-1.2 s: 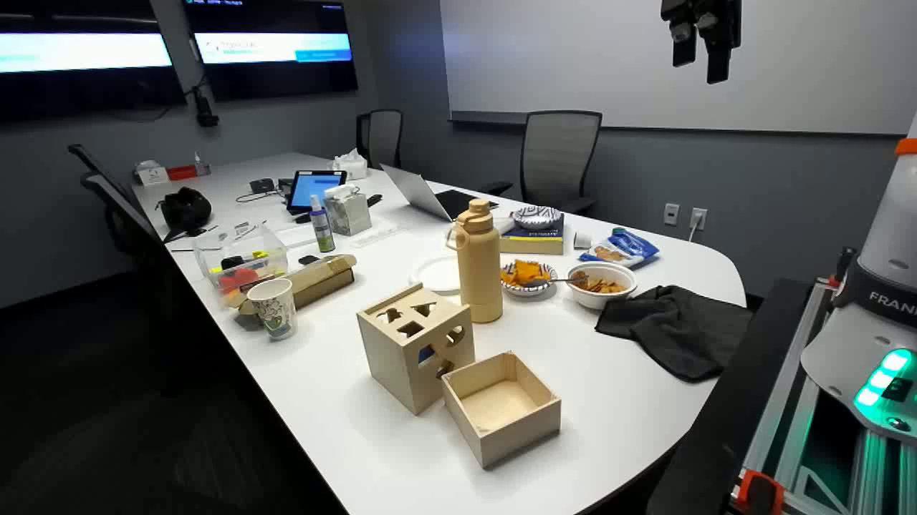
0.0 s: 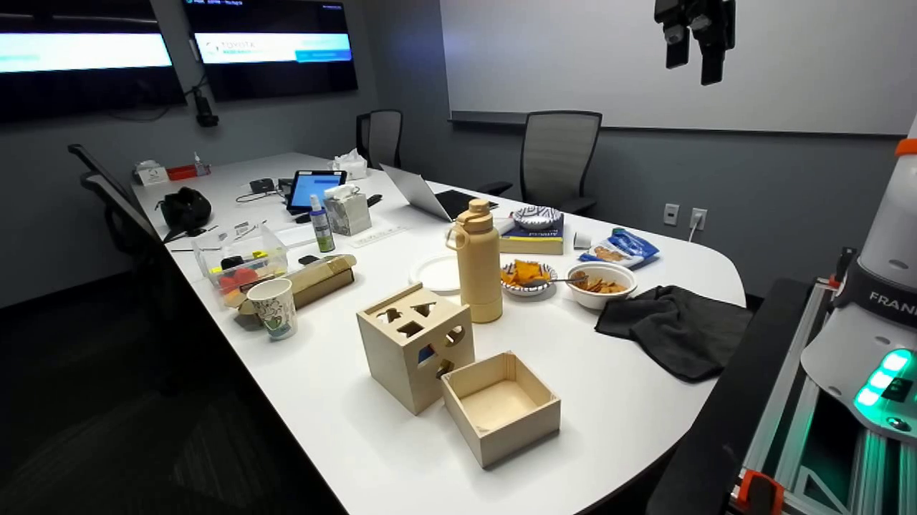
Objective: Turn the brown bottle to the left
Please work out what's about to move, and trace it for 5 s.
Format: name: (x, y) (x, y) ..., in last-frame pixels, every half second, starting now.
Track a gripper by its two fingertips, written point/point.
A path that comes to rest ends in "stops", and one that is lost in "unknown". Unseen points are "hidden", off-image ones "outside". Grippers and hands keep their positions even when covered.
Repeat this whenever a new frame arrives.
gripper: (709, 84)/(678, 69) (586, 101)/(537, 93) (500, 144)/(448, 142) (506, 177)/(459, 175) (505, 196)/(461, 191) (505, 204)/(462, 199) (495, 206)/(462, 202) (483, 207)/(470, 205) (476, 210)/(467, 209) (482, 197)/(447, 194) (497, 199)/(455, 197)

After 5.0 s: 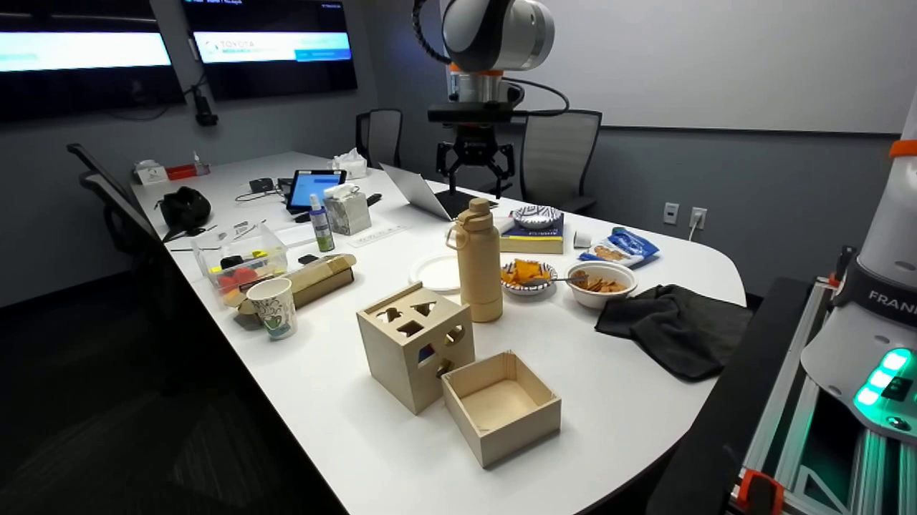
gripper: (497, 199)/(455, 197) (488, 207)/(466, 206) (490, 207)/(470, 207) (491, 207)/(472, 208) (491, 207)/(472, 209) (492, 207)/(475, 210) (487, 206)/(471, 209) (483, 205)/(468, 209) (482, 204)/(470, 209) (477, 204)/(467, 208) (475, 205)/(467, 207)

